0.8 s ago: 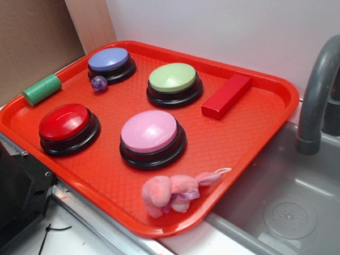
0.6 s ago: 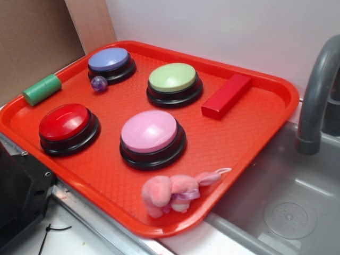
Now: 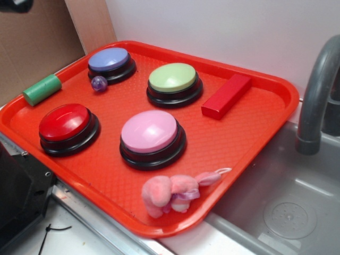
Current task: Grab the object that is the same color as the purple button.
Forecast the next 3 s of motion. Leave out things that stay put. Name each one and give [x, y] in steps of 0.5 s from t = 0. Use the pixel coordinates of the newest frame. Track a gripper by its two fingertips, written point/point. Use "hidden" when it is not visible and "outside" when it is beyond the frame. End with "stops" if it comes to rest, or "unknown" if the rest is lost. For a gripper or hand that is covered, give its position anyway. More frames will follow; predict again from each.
purple marble: [99, 83] [99, 83] [101, 83] [103, 83] [107, 83] [103, 84] [89, 75]
robot's right gripper: outside/[27, 8] [12, 38]/[57, 35] [51, 69]/[90, 62] [75, 87]/[110, 80] [91, 89]/[125, 84] [99, 90]/[126, 86] [89, 82]/[112, 78]

